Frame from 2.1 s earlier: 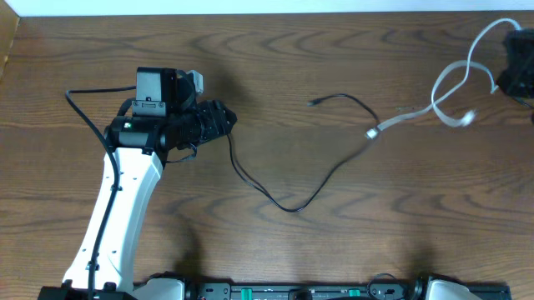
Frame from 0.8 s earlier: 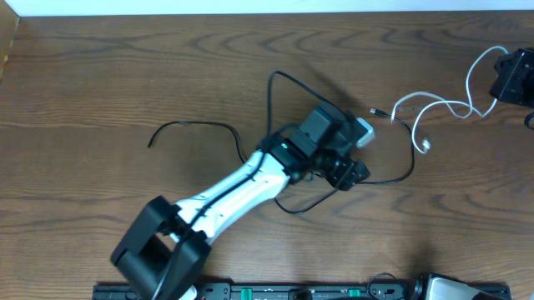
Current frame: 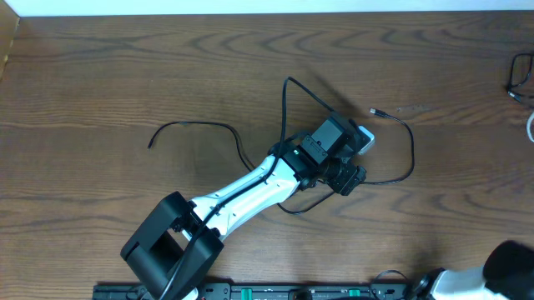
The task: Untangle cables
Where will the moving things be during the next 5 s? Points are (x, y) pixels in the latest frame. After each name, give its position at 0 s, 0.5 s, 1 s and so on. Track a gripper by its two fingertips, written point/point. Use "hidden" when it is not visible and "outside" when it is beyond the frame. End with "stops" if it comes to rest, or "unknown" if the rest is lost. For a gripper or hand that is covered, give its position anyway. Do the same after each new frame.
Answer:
black cable: (284, 163) (284, 163) (284, 163) (284, 163) (284, 163) (284, 163) (290, 156) (336, 129) (437, 131) (511, 143) (514, 153)
white cable: (531, 127) (530, 137) (530, 139) hidden (530, 139) stops
robot's left gripper: (344, 161)/(364, 179) (340, 160)/(360, 177) (266, 133)/(292, 139) (182, 142)/(206, 130) (153, 145)/(175, 130) stops
robot's right gripper: outside outside (500, 59)/(532, 85) (367, 88)/(398, 85) (291, 149)/(308, 139) (249, 177)/(261, 168) (257, 181)/(257, 181) (334, 59)/(334, 59) outside outside outside

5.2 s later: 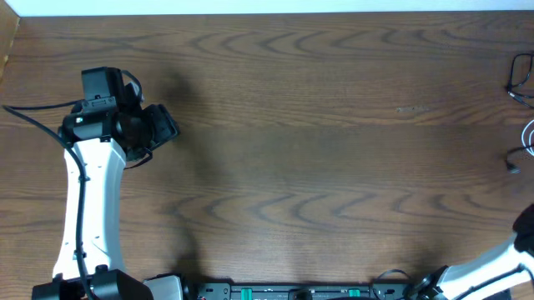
black cable: (516, 157) (508, 156) (500, 156) (494, 156) stops
robot's right gripper: outside outside (482, 47)/(522, 67) (456, 69)/(506, 77) (457, 78)/(509, 87) (453, 64)/(517, 62) (440, 116)/(505, 110) (418, 156)/(474, 152) (403, 164)/(454, 159) (394, 170)/(441, 164) (394, 170)/(441, 164)

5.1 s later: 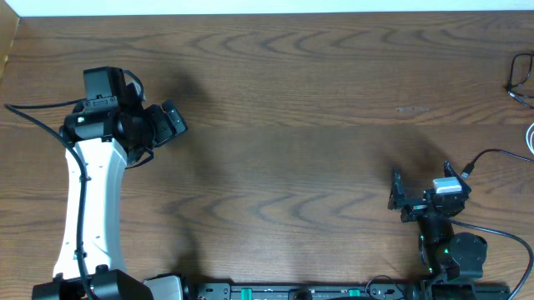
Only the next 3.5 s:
robot's left gripper: (148, 145)/(183, 123) (134, 127)/(171, 106) (142, 133)/(188, 129) (148, 164)/(192, 161) (148, 173)/(191, 168) stops

